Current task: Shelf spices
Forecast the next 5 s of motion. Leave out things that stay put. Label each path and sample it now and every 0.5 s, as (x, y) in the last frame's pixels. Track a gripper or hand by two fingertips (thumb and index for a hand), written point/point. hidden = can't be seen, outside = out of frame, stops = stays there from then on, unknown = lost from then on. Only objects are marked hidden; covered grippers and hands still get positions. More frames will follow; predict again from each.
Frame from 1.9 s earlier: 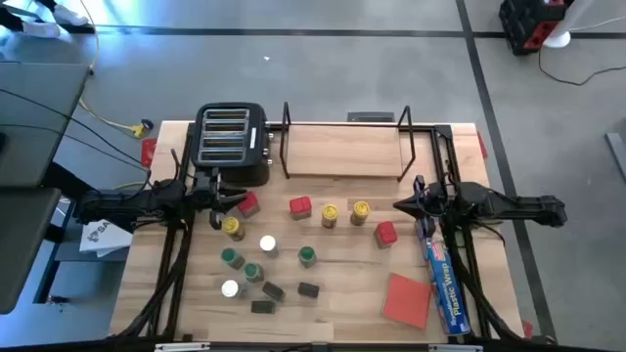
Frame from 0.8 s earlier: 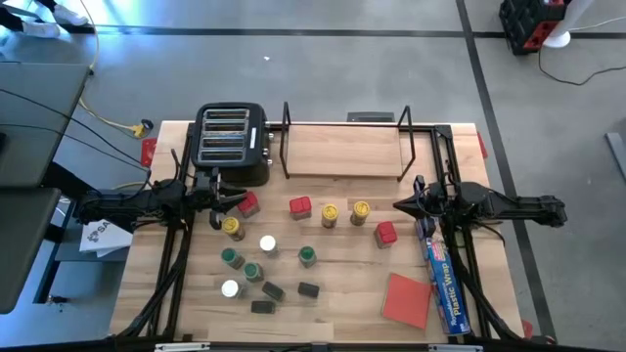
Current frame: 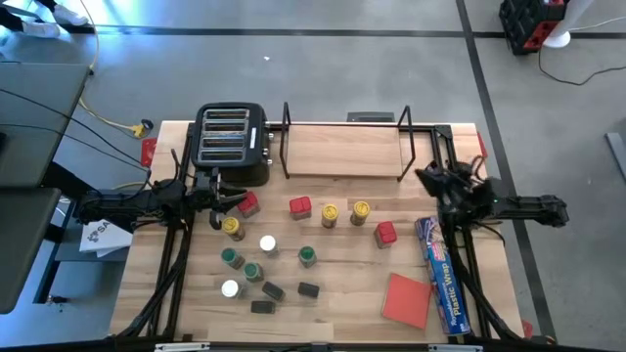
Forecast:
yellow-lidded spice jar: (360, 213) (360, 213) (360, 213) (360, 213) (360, 213) (360, 213) (360, 213) (360, 213) hidden (372, 124) (380, 127)
human hand: outside outside outside outside outside outside outside outside (377, 346)/(388, 331) (396, 338)/(408, 321) (417, 335)/(430, 317)
robot's right gripper: (415, 172)/(415, 172) (379, 174)/(379, 174) (363, 191)/(364, 182) (360, 211)/(363, 190) (358, 215)/(360, 194) (357, 217)/(358, 196) (358, 222)/(360, 203) (359, 217)/(360, 205) (348, 144)/(352, 132) (366, 127)/(370, 116) (378, 132)/(381, 121)

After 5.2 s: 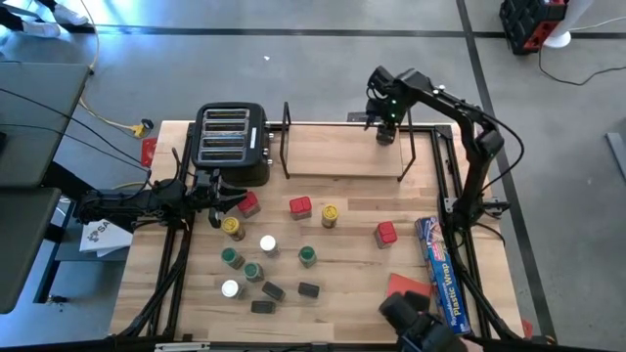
human hand: (423, 336)/(435, 319) (427, 332)/(442, 313) (430, 330)/(449, 310) outside outside outside outside outside outside outside outside
robot's right gripper: (383, 136)/(386, 126) (380, 133)/(384, 120) (390, 117)/(398, 100) (383, 171)/(388, 154) (398, 209)/(403, 195) (402, 184)/(409, 173) (398, 182)/(405, 171) (354, 205)/(355, 194) (342, 198)/(342, 198) (334, 185)/(334, 185) (330, 179)/(330, 179)

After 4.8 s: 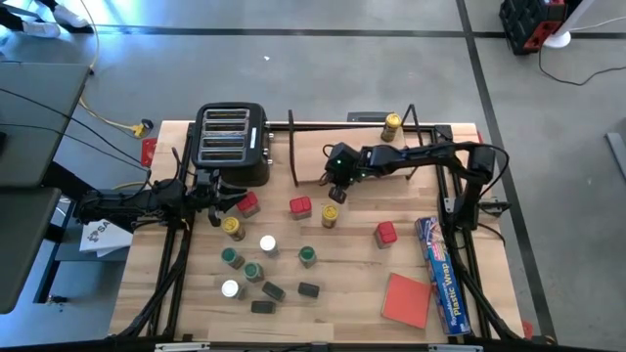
yellow-lidded spice jar: (330, 216) (330, 216) (330, 216) (330, 216) (330, 216) (330, 216) hidden hidden (390, 151) (392, 147) (392, 147)
robot's right gripper: (330, 181)/(330, 181) (328, 174)/(328, 174) (325, 170)/(325, 170) (333, 187)/(333, 185) (332, 221)/(324, 199) (333, 226)/(325, 205) (334, 217)/(332, 204) (371, 164)/(380, 155) (383, 147)/(395, 142) (385, 143)/(399, 135) (383, 139)/(395, 128)

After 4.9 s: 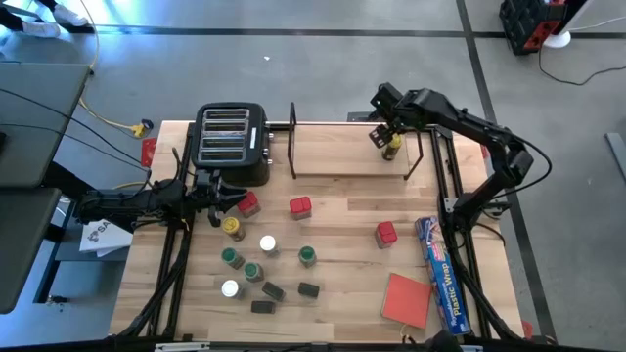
yellow-lidded spice jar: (233, 229) (233, 229) (233, 229) (233, 229) (233, 229) (233, 229) (233, 229) (237, 228) (253, 223) (274, 219) (274, 219)
robot's left gripper: (247, 190)/(247, 195) (247, 190)/(247, 195) (247, 190)/(247, 195) (247, 191)/(247, 196) (247, 190)/(247, 195) (240, 194)/(240, 198) (217, 225)/(218, 232) (217, 221)/(222, 232) (246, 218)/(247, 226) (261, 214)/(263, 222) (242, 201)/(245, 208)
robot's right gripper: (384, 134)/(397, 124) (391, 146)/(394, 143) (392, 139)/(393, 139) (389, 135)/(390, 134) (334, 194)/(334, 193) (316, 214)/(315, 203) (322, 208)/(321, 196) (330, 213)/(327, 200) (325, 211)/(323, 199) (297, 211)/(295, 199) (276, 222)/(272, 205)

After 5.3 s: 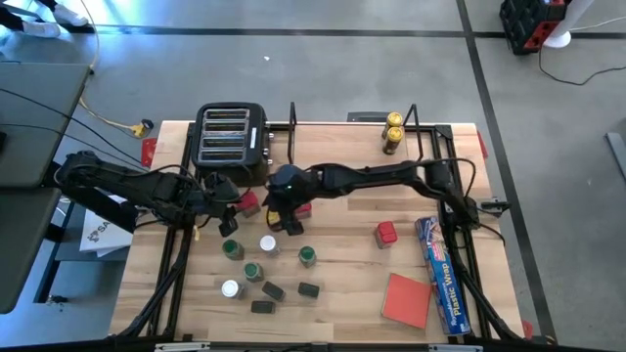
robot's left gripper: (241, 200)/(243, 207) (240, 203)/(243, 210) (240, 204)/(243, 211) (241, 202)/(243, 209) (242, 194)/(245, 201) (243, 194)/(247, 201) (243, 195)/(247, 201) (243, 194)/(247, 201) (243, 194)/(247, 201) (243, 194)/(247, 201) (230, 234)/(230, 241)
robot's right gripper: (269, 227)/(263, 206) (271, 228)/(266, 211) (272, 214)/(270, 200) (329, 170)/(332, 157) (374, 158)/(385, 151) (380, 155)/(393, 147) (383, 152)/(396, 143) (385, 141)/(399, 132) (381, 162)/(386, 157) (384, 155)/(389, 151) (355, 152)/(359, 146)

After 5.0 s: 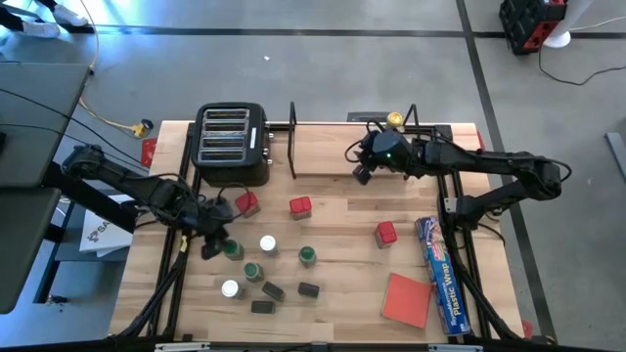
red-lidded spice tin: (385, 235) (385, 235) (385, 235) (385, 235) (385, 235) (378, 218) (369, 198) (359, 138) (366, 124) stops
human hand: outside outside outside outside outside outside outside (394, 333)/(406, 317) (397, 325)/(408, 307) (397, 320)/(408, 301) (396, 320)/(407, 301)
robot's left gripper: (227, 237)/(228, 243) (230, 204)/(233, 211) (234, 182)/(239, 187) (233, 177)/(238, 184) stops
robot's right gripper: (354, 152)/(359, 147) (337, 186)/(338, 179) (378, 229)/(384, 214) (382, 230)/(398, 223) (377, 233)/(393, 225) (378, 238)/(391, 229) (362, 201)/(370, 192) (360, 128)/(364, 117) (368, 131)/(368, 120) stops

